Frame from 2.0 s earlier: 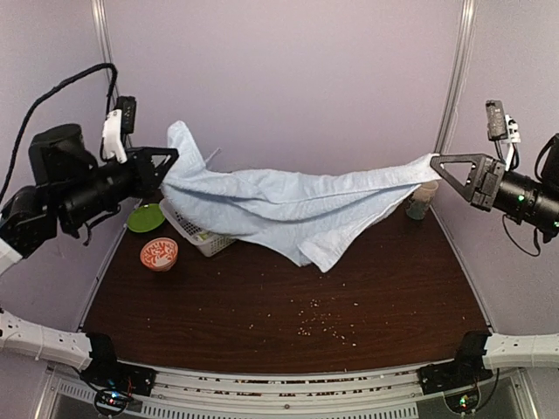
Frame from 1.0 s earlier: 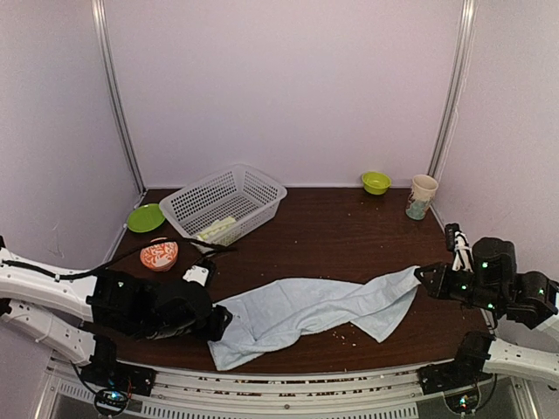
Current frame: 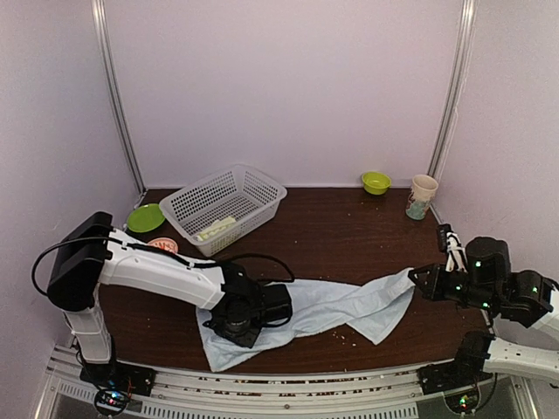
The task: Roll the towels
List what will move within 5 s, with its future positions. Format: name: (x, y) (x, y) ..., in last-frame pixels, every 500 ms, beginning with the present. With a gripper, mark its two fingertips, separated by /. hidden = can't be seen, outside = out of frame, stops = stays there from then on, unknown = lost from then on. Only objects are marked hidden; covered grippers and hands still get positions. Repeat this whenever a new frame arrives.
light blue towel: (304, 312) (297, 269) (298, 291) (298, 310) (309, 312) (320, 313) (322, 315) (323, 315) (323, 315) (322, 313) (298, 266)
robot's left gripper: (233, 332)/(240, 336) (201, 207)/(202, 207) (192, 296)/(194, 296) (175, 303)/(201, 303) (170, 314)/(194, 308) (183, 314)/(198, 310) (191, 320)/(211, 318) (192, 334)/(215, 333) (205, 336)/(218, 336) (211, 330)/(211, 330) (139, 197)/(139, 197)
robot's right gripper: (410, 274)/(411, 274) (422, 213)/(423, 213) (413, 267)/(414, 267) (419, 274)/(420, 274) (436, 268)/(437, 268) (465, 242)/(465, 242) (461, 245)/(462, 245) (456, 247)/(457, 247) (452, 247)/(452, 247) (451, 246)/(451, 247) (445, 192)/(446, 193)

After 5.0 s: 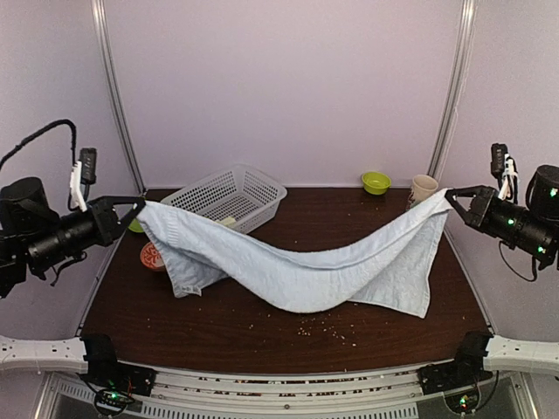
light blue towel: (300, 266) (275, 252) (293, 295) (292, 245) (287, 252) (305, 316) (302, 286) (300, 280) (295, 284) (288, 296) (292, 302)
robot's left gripper: (145, 203)/(146, 203) (103, 183)/(103, 183) (131, 209)/(131, 210) (165, 187)/(166, 188) (63, 177)/(63, 178) (188, 223)/(189, 223) (197, 217)/(197, 217) (194, 213)/(194, 213) (187, 229)/(188, 229) (174, 245)/(175, 245) (175, 268)/(175, 268)
robot's right gripper: (446, 194)/(447, 194) (464, 184)/(464, 184) (478, 189)/(479, 189) (442, 185)/(443, 186) (517, 159)/(517, 159) (443, 216)/(443, 217) (432, 231)/(432, 231) (426, 210)/(427, 211) (429, 234)/(430, 234) (425, 252)/(426, 253) (427, 268)/(427, 269)

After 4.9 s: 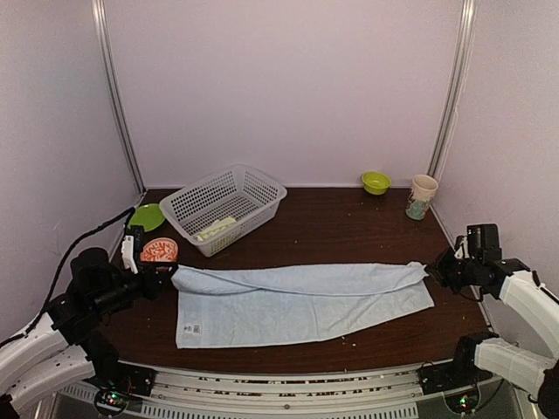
light blue towel: (293, 301) (291, 306) (301, 309) (304, 310) (304, 310) (304, 310) (303, 310) (300, 309) (297, 307) stops
robot's left gripper: (176, 265)/(176, 265) (168, 267)/(169, 267) (176, 285)/(176, 285) (179, 295)/(179, 295) (162, 295)/(176, 293) (166, 311)/(183, 308) (195, 301)/(202, 300) (177, 310)/(178, 309) (181, 295)/(182, 295) stops
robot's right gripper: (426, 268)/(426, 268) (431, 267)/(432, 267) (425, 296)/(427, 299) (426, 267)/(441, 281) (391, 275)/(408, 281) (391, 273)/(408, 279) (394, 271)/(411, 277) (385, 279)/(402, 283) (331, 298)/(348, 291) (311, 316)/(323, 305) (317, 314)/(322, 310)

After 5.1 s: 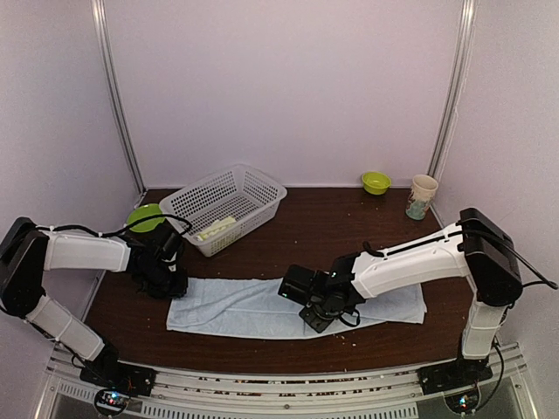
light blue towel: (296, 306) (296, 306) (295, 306) (293, 307) (293, 308) (294, 308) (295, 307) (293, 304) (296, 293) stops
robot's left gripper: (181, 294)/(182, 294) (182, 293)/(182, 293) (184, 290)/(184, 290) (184, 290)/(184, 290) (184, 290)/(185, 290) (190, 297)/(207, 298) (215, 306)/(222, 307) (208, 307)/(208, 307) (213, 302)/(214, 302) (218, 298)/(218, 298) (217, 298)/(218, 298)
robot's right gripper: (318, 313)/(321, 310) (322, 302)/(323, 301) (325, 321)/(325, 320) (332, 334)/(332, 333) (327, 352)/(340, 331) (381, 269)/(401, 269) (412, 294)/(429, 300) (415, 292)/(415, 292) (414, 275)/(424, 276) (416, 286)/(431, 291) (418, 304)/(424, 306)

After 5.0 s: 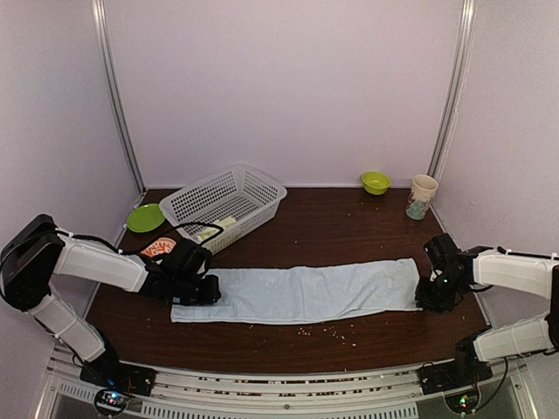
light blue towel: (298, 293) (298, 293) (298, 293) (298, 293) (298, 293) (298, 293) (301, 294) (298, 301) (287, 304) stops
robot's left gripper: (218, 298)/(218, 298) (217, 299)/(217, 299) (217, 299)/(217, 299) (217, 299)/(217, 299) (217, 299)/(217, 299) (217, 299)/(217, 299) (216, 305)/(217, 305) (210, 315)/(219, 314) (190, 301)/(209, 300) (191, 301)/(209, 301) (189, 305)/(207, 305)
robot's right gripper: (417, 304)/(425, 307) (425, 289)/(426, 289) (425, 287)/(426, 287) (421, 280)/(436, 285) (413, 258)/(425, 264) (408, 258)/(414, 261) (423, 259)/(424, 259) (421, 253)/(436, 259) (423, 279)/(438, 288) (412, 296)/(428, 304) (405, 298)/(419, 301)

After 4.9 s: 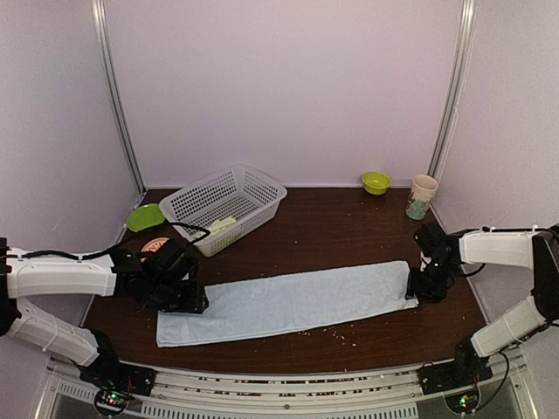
light blue towel: (287, 304) (286, 304) (298, 302) (316, 296) (306, 296) (291, 302) (275, 308) (271, 310) stops
robot's left gripper: (190, 303)/(207, 304) (190, 306)/(207, 306) (193, 301)/(210, 302) (209, 296)/(225, 297) (214, 296)/(228, 297) (195, 297)/(209, 297) (174, 296)/(188, 294) (166, 299)/(181, 297) (165, 299)/(180, 298) (165, 303)/(179, 301) (188, 309)/(204, 307)
robot's right gripper: (405, 297)/(421, 301) (407, 299)/(408, 299) (426, 279)/(427, 279) (445, 245)/(446, 245) (406, 245)/(407, 245) (333, 263)/(334, 262) (270, 275)/(270, 275) (241, 286)/(242, 286) (231, 296)/(232, 296) (203, 317)/(224, 311) (287, 277)/(306, 275)

